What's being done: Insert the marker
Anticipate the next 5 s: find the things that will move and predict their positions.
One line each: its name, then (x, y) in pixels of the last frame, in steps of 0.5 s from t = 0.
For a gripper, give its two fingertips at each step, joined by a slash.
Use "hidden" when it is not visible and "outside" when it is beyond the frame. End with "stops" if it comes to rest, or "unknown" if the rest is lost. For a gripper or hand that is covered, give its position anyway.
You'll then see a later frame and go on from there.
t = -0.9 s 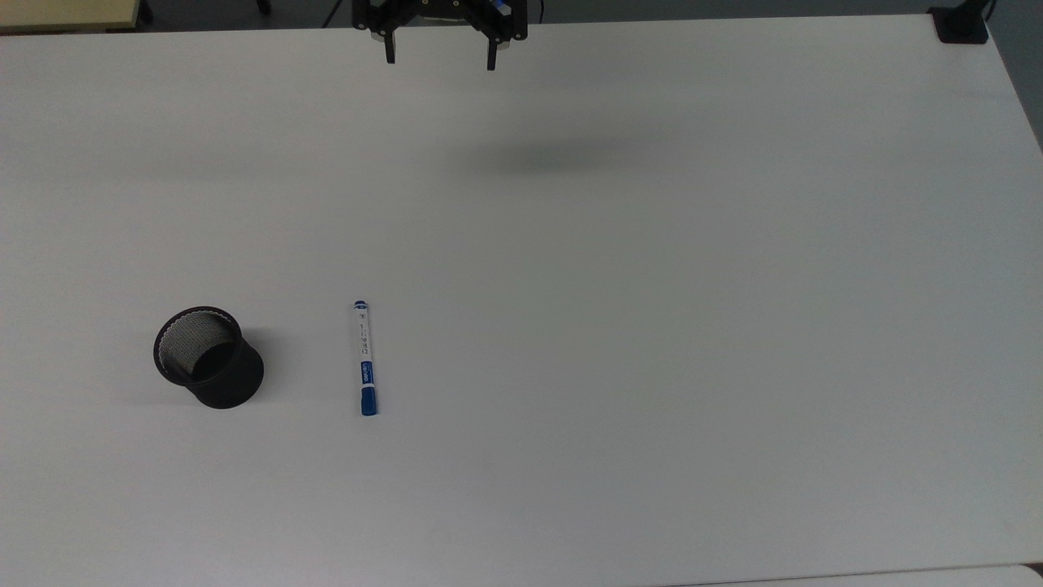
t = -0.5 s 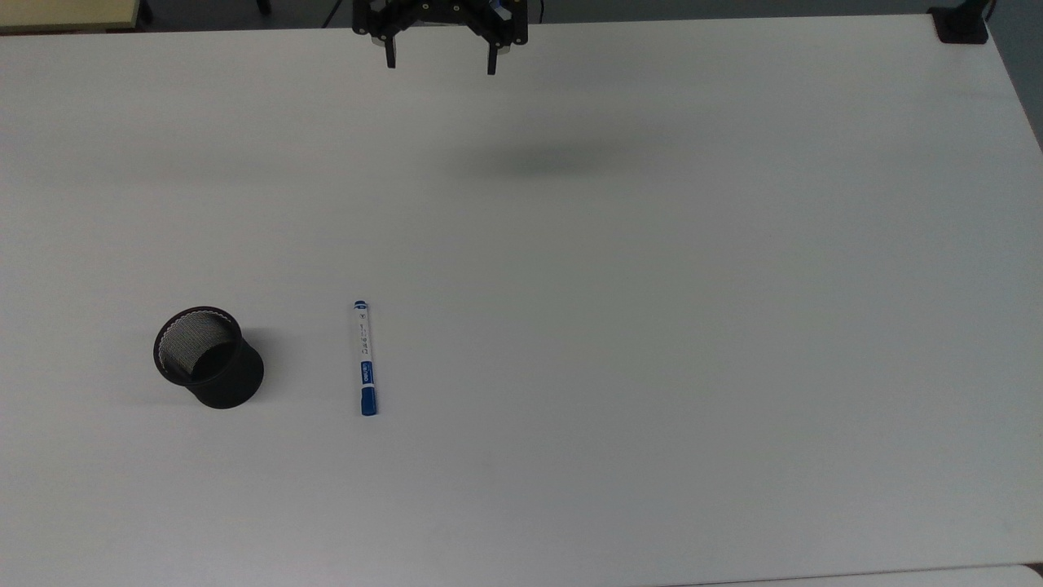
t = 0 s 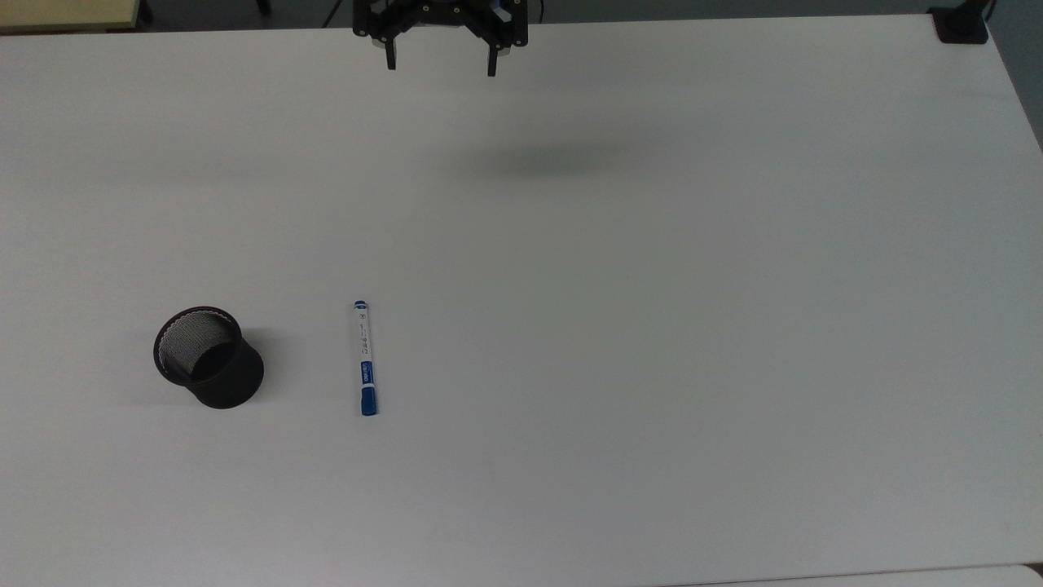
blue and white marker: (365, 357) (365, 357) (365, 357) (365, 357) (365, 357) (365, 357) (365, 357) (366, 357) (372, 358) (349, 356) (252, 347)
gripper: (395, 61)/(486, 67) (397, 101)/(487, 106) (352, 168)/(441, 170) (337, 272)/(420, 274) (350, 337)/(424, 337) (362, 381)/(415, 382) (346, 394)/(395, 395) (359, 397)/(389, 397) (368, 398)/(383, 399) (353, 400)/(368, 402) (247, 371)/(264, 375)

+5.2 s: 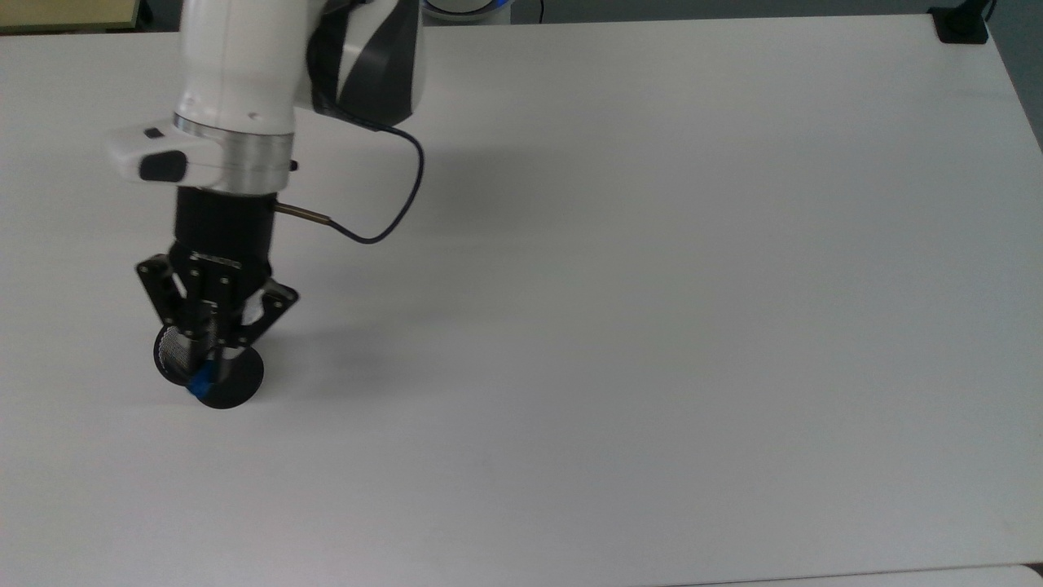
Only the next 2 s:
blue and white marker: (215, 344) (173, 351) (169, 364) (185, 366) (194, 365)
gripper: (206, 372)/(223, 376) (127, 371)/(144, 376) (144, 397)/(161, 402) (117, 382)/(175, 400) (156, 378)/(241, 402)

